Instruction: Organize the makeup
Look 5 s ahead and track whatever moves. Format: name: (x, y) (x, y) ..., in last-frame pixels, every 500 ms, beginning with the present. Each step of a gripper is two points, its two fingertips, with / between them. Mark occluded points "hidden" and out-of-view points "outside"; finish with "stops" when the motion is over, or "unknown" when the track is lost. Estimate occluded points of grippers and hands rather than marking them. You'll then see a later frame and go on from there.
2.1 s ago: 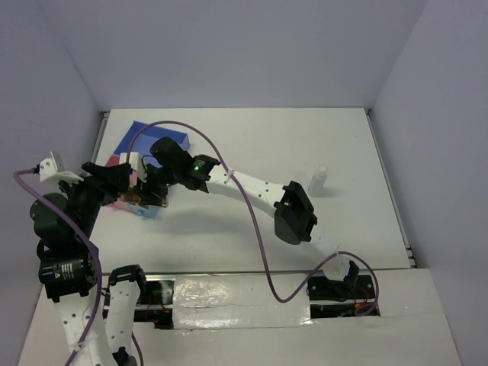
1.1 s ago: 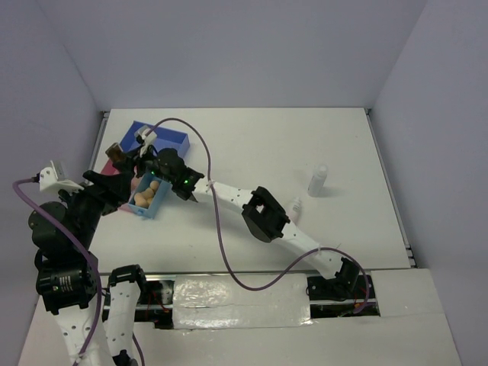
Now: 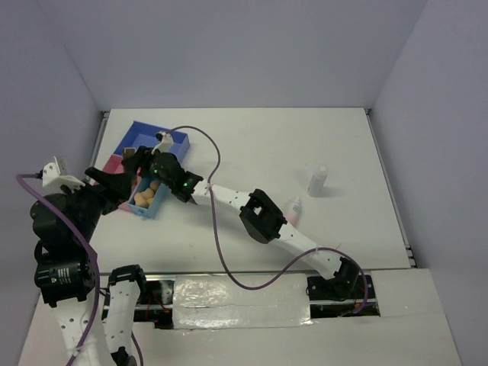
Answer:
brown eyeshadow palette: (128, 163) (124, 177) hidden hidden (124, 178) stops
pink and teal bottle: (289, 219) (289, 219) (289, 219) (289, 219) (289, 219) (289, 219) (289, 219) (289, 219) (286, 216) (260, 210) (189, 142)
robot's left gripper: (114, 181)/(130, 172) (116, 178)/(129, 171) (136, 168)/(139, 167) (161, 168)/(173, 164) (232, 185)/(244, 186) (246, 195)/(265, 199) (269, 202)/(286, 209) (278, 210)/(295, 218) (280, 215)/(290, 221) (254, 210)/(265, 215) (187, 143)/(196, 137)
robot's right gripper: (122, 162)/(136, 162) (117, 165)/(136, 165) (129, 145)/(143, 136) (244, 101)/(253, 86) (308, 126)/(319, 117) (328, 132)/(346, 125) (327, 139)/(344, 133) (329, 139)/(346, 135) (329, 139)/(345, 136) (328, 140)/(344, 136) (311, 152)/(315, 150)

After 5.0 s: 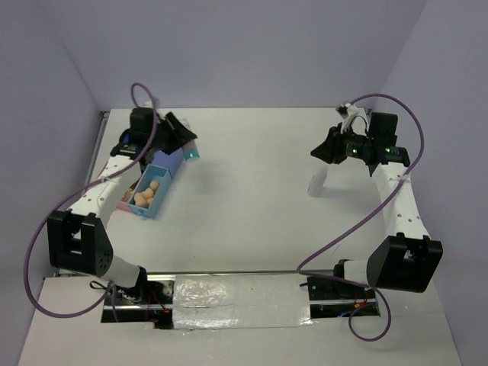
pink and teal bottle: (188, 140) (159, 141) (161, 141) stops
white bottle: (317, 181) (317, 181) (317, 181) (317, 181) (317, 181) (317, 181) (316, 181) (284, 179) (262, 178) (260, 179) (258, 185)
robot's left gripper: (186, 143)/(196, 136) (154, 145)/(160, 135) (153, 140)/(160, 126) (157, 133)/(158, 131) (175, 156)/(184, 150) (199, 175)/(208, 174) (213, 176)/(223, 178) (239, 167)/(251, 182) (257, 170)/(266, 185) (263, 178)/(268, 185) (263, 181)/(267, 188)
robot's right gripper: (311, 152)/(314, 150) (302, 157)/(310, 152) (302, 163)/(314, 154) (306, 169)/(321, 156) (313, 177)/(330, 163) (311, 184)/(325, 174) (313, 180)/(321, 174) (289, 175)/(291, 170) (264, 177)/(262, 172) stops

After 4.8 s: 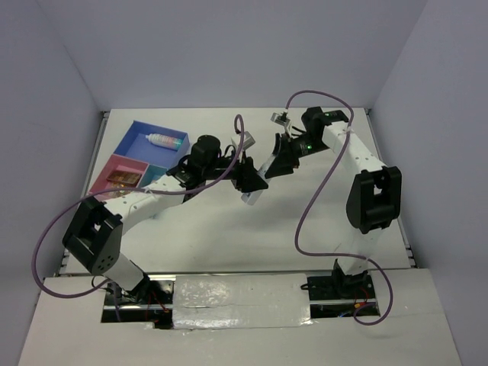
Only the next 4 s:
white bottle: (260, 180) (255, 190) (206, 152) (168, 141) (151, 146) (147, 155) stops
robot's left gripper: (263, 179)/(268, 186) (259, 186)/(264, 193) (211, 158)/(219, 161) (149, 130)/(158, 124) (147, 138)/(154, 129) (144, 143)/(155, 127) (154, 135)/(171, 127) (167, 146)/(184, 147) (183, 153)/(200, 156)
robot's right gripper: (264, 176)/(262, 172) (261, 173)/(262, 165) (266, 169)/(276, 154) (275, 160)/(291, 146) (276, 161)/(292, 148) (278, 160)/(294, 147) (292, 147)/(312, 135) (325, 132)/(348, 127) (337, 140)/(363, 140)

